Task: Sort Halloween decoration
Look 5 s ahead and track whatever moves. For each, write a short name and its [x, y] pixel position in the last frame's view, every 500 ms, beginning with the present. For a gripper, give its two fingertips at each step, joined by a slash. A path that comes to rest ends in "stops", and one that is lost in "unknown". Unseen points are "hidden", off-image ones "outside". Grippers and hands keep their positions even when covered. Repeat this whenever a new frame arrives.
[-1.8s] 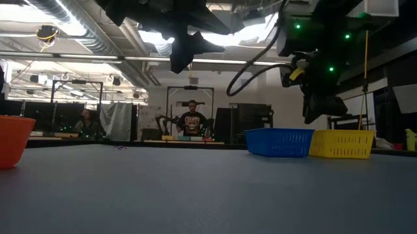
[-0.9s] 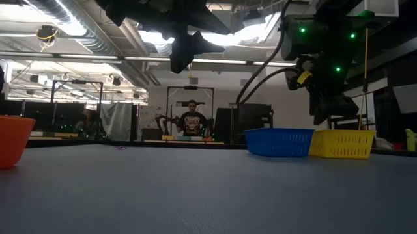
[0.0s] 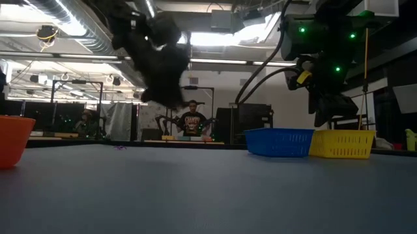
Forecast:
robot's left gripper: [181, 111]/[186, 106] [131, 126]/[136, 128] [128, 126]/[134, 128] [119, 140]/[125, 141] [122, 144]/[127, 146] [117, 148]/[123, 150] [120, 148]/[126, 150] [121, 149]/[125, 150] [121, 149]/[125, 150] [123, 149]/[126, 150] [130, 144]/[134, 145]

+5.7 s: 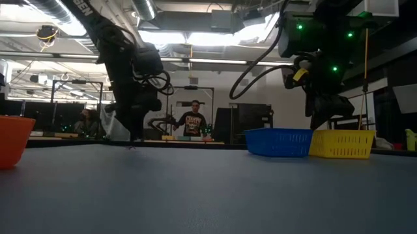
purple toy spider: [130, 148] [130, 148] [130, 148] [130, 148] [130, 148] [131, 148] [131, 148] [131, 148] [131, 148] [140, 148] [156, 142]
robot's left gripper: [138, 137]/[141, 137] [128, 142]/[135, 144] [129, 148]/[136, 150] [126, 151]/[134, 152] [125, 152]/[132, 153] [128, 152]/[132, 152] [128, 152]/[132, 152] [129, 152]/[132, 152] [130, 152]/[132, 152] [142, 148]/[145, 147] [156, 143]/[158, 142]

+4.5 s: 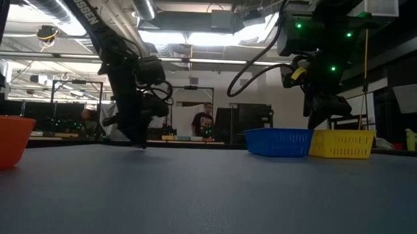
purple toy spider: [140, 148] [156, 142] [198, 110] [222, 92] [263, 99] [281, 111] hidden hidden hidden hidden hidden
robot's left gripper: [142, 148]/[145, 147] [156, 143]/[158, 142] [201, 111]/[204, 108] [221, 88]/[223, 85] [267, 94]/[269, 91] [283, 106]/[286, 104] [276, 112]/[285, 108] [281, 106]/[291, 101] [269, 61]/[275, 56] outside outside
robot's right gripper: [309, 128]/[305, 117] [309, 128]/[305, 117] [316, 128]/[311, 116] [323, 90]/[319, 82] [341, 36]/[335, 44] [343, 29]/[337, 41] [341, 39]/[331, 49] [338, 49]/[328, 59] stops

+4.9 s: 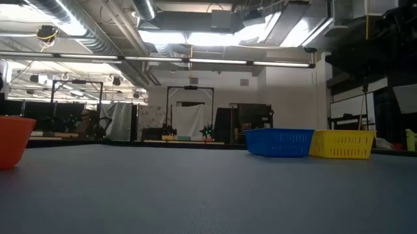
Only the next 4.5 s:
robot's left gripper: outside outside outside [101, 17]/[101, 17] [111, 51]/[111, 51] [108, 56]/[108, 56] stops

